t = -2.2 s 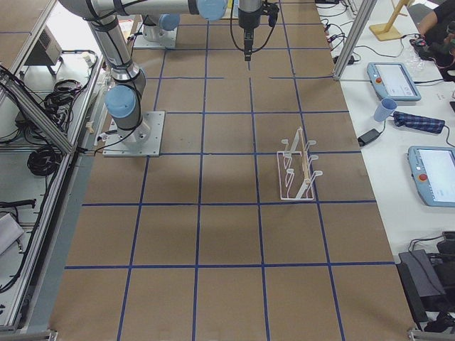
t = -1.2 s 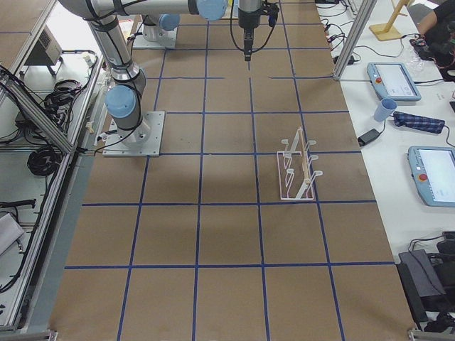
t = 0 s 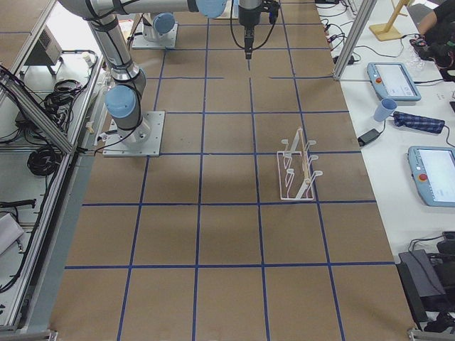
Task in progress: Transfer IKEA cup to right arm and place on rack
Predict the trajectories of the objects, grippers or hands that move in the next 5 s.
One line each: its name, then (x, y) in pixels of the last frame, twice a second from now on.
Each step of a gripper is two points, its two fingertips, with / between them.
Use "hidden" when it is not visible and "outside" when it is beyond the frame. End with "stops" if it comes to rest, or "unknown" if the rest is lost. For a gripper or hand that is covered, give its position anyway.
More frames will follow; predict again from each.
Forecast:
robot's left gripper: outside outside outside outside outside outside outside outside stops
robot's right gripper: (249, 44)/(248, 59) (250, 42)/(249, 57) (250, 38)/(247, 55) (248, 31)/(238, 51) (239, 16)/(224, 36) (236, 2)/(215, 17) (245, 2)/(222, 9) outside/(224, 1) outside stops

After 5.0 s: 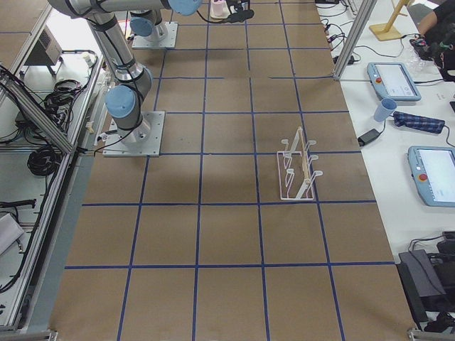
yellow cup: hidden hidden hidden hidden hidden hidden hidden hidden hidden (243, 38) (243, 61)
robot's left gripper: (238, 0)/outside (238, 0)/outside (237, 0)/outside (237, 1)/outside (237, 3)/outside (237, 3)/outside (237, 3)/outside (240, 6)/outside (244, 7)/outside (244, 12)/(241, 2) (245, 10)/(241, 12)
robot's right gripper: outside outside outside outside outside outside outside outside/(235, 0) (256, 7)/(242, 17) (250, 29)/(241, 41) (243, 55)/(239, 66)

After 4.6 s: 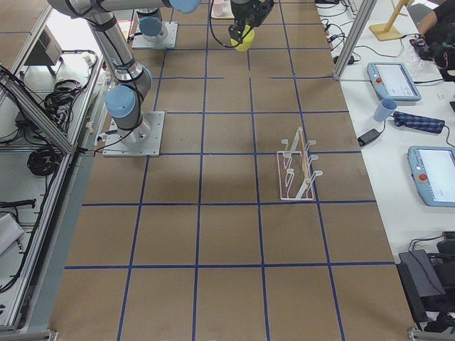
yellow cup: (243, 38) (243, 64) (244, 90) (258, 103) (272, 117) (283, 128) (284, 133) (285, 139) (285, 143) (286, 146) (286, 146)
robot's left gripper: (244, 13)/(242, 5) (245, 7)/(242, 10) outside outside outside outside outside outside outside stops
robot's right gripper: (249, 32)/(240, 44) (243, 60)/(239, 70) (251, 81)/(250, 90) (271, 95)/(271, 105) (279, 112)/(281, 123) (287, 118)/(290, 129) (288, 123)/(291, 134) (287, 129)/(289, 141) (287, 127)/(290, 142) (282, 114)/(285, 131) (261, 87)/(264, 104)

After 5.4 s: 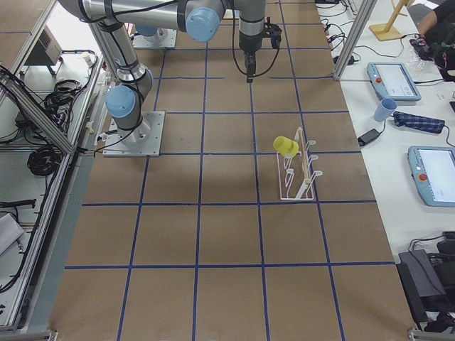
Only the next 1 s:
robot's right gripper: (247, 65)/(249, 81) (236, 42)/(238, 56) (236, 35)/(237, 48)

